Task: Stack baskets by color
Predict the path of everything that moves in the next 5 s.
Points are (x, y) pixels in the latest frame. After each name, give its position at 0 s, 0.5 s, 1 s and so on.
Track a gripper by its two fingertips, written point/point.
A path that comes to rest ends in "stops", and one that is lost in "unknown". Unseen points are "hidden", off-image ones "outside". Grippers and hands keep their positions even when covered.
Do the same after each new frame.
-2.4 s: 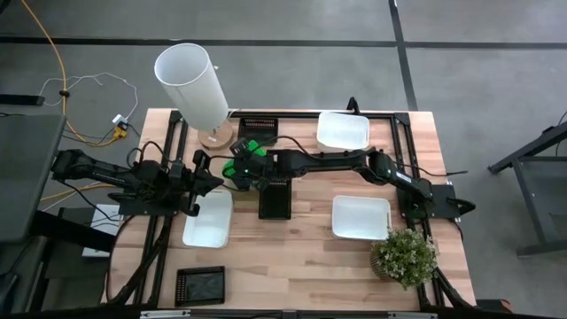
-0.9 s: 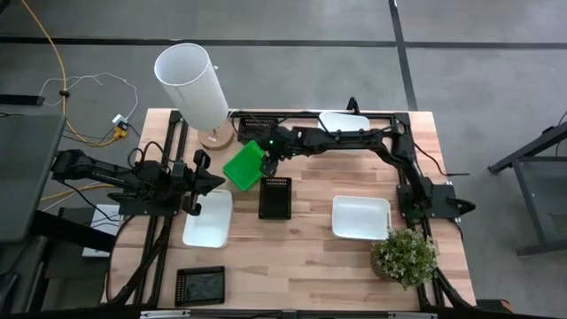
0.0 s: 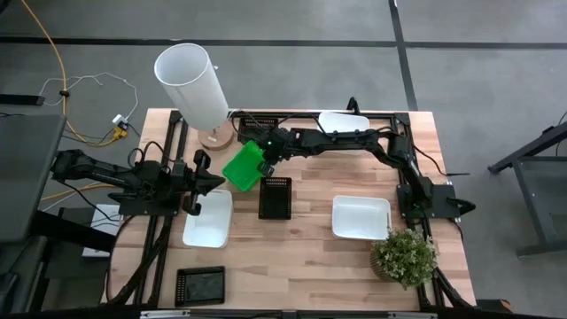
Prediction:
robot's right gripper: (263, 156)/(263, 156) (262, 151)/(262, 151) (268, 147)/(268, 147) (269, 157)/(269, 157) (268, 156)/(268, 156) (266, 156)/(268, 153) (271, 154)/(273, 147) (268, 151)/(268, 150) (259, 151)/(259, 151) (260, 152)/(260, 152) (268, 154)/(268, 154)

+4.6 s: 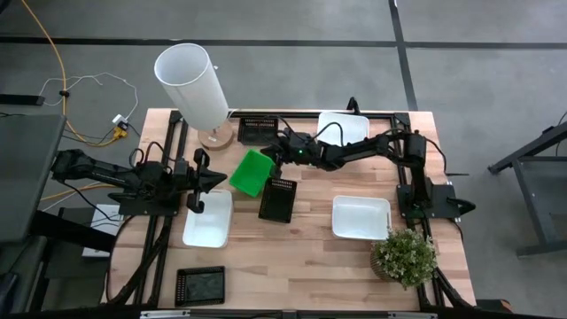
robot's right gripper: (260, 152)/(260, 152) (276, 156)/(276, 156) (315, 181)/(315, 181) (316, 185)/(316, 185) (316, 185)/(316, 185) (316, 184)/(316, 184) (316, 184)/(316, 184) (316, 182)/(316, 182) (313, 154)/(316, 149) (333, 146)/(338, 139) (333, 153)/(337, 146)

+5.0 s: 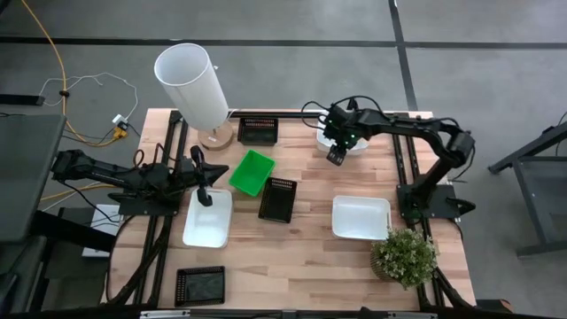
white plastic basket: (343, 133) (343, 133) (345, 133) (346, 131) (347, 136) (351, 151) (358, 173) (366, 195) (368, 205) stops
robot's right gripper: (333, 153)/(337, 146) (334, 153)/(337, 146) (336, 151)/(336, 151) (334, 150)/(334, 150) (339, 160)/(339, 160) (341, 179)/(341, 179) (354, 212)/(354, 212) (358, 226)/(358, 226) (357, 233)/(357, 233) (364, 233)/(364, 233) (362, 233)/(362, 233)

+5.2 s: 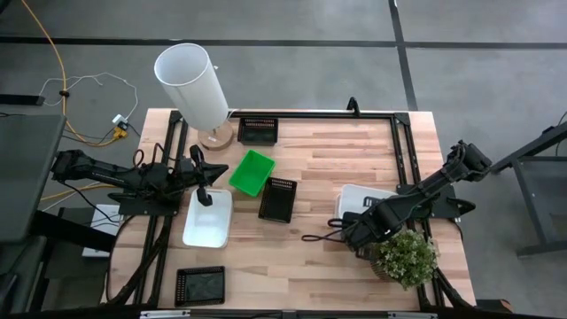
robot's right gripper: (363, 233)/(363, 233) (362, 235)/(363, 227) (358, 233)/(360, 224) (359, 226)/(359, 226) (359, 230)/(359, 230) (358, 231)/(358, 231) (359, 232)/(361, 223) (358, 218)/(362, 207) (345, 207)/(348, 199) (326, 175)/(327, 175) (318, 177)/(318, 177)

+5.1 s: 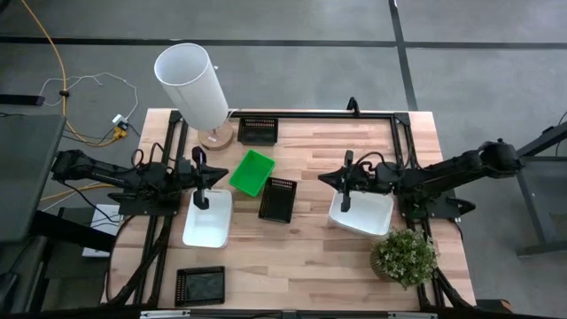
white plastic basket: (361, 210) (361, 210) (361, 210) (361, 210) (361, 210) (361, 210) (361, 210) (361, 210) (361, 210) (361, 210) (352, 201)
white plastic basket: (360, 212) (360, 212) (360, 212) (360, 212) (360, 212) (360, 212) (360, 212) (360, 212) (360, 212) (360, 212) (351, 203)
white plastic basket: (208, 218) (208, 218) (208, 218) (208, 218) (206, 218) (210, 224) (218, 228) (233, 220) (246, 212) (251, 211) (252, 211)
robot's left gripper: (228, 171)/(228, 171) (231, 171)/(231, 178) (234, 208)/(232, 220) (234, 216)/(226, 225) (234, 213)/(226, 219) (230, 214)/(230, 214) (232, 210)/(232, 210) (241, 190)/(241, 190) (252, 181)/(252, 181) stops
robot's right gripper: (318, 177)/(318, 177) (318, 178)/(318, 178) (318, 180)/(318, 180) (318, 180)/(318, 180) (318, 181)/(318, 181) (318, 181)/(318, 181) (318, 181)/(318, 181) (317, 182)/(317, 182) (320, 184)/(320, 184) (347, 200)/(347, 200) (329, 183)/(329, 183)

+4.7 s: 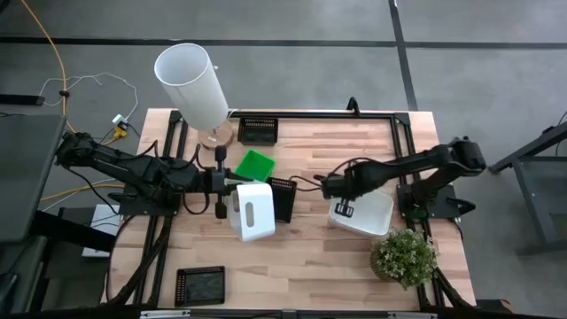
white plastic basket: (361, 210) (348, 198) (343, 194) (343, 194) (343, 194) (343, 194) (343, 194) (337, 193) (330, 192) (324, 191) (324, 191)
white plastic basket: (360, 212) (348, 200) (343, 196) (343, 196) (343, 196) (343, 196) (343, 196) (337, 195) (330, 194) (324, 193) (324, 193)
white plastic basket: (252, 211) (252, 210) (256, 205) (275, 197) (300, 191) (318, 187) (336, 183) (332, 185) (329, 187) stops
robot's left gripper: (253, 180)/(253, 180) (253, 180)/(253, 180) (253, 177)/(253, 177) (267, 172)/(267, 172) (311, 163)/(311, 163) (334, 158)/(334, 158) (327, 163)/(327, 163) (316, 167)/(316, 167) (317, 166)/(317, 169) (321, 150)/(321, 161) (297, 150)/(298, 159)
robot's right gripper: (344, 191)/(344, 191) (316, 183)/(316, 183) (340, 169)/(340, 169) (361, 161)/(361, 161) (371, 132)/(371, 132) (378, 126)/(378, 126) (380, 129)/(380, 129) (381, 129)/(381, 129) (381, 129)/(381, 129) (377, 135)/(377, 135) (374, 140)/(375, 140)

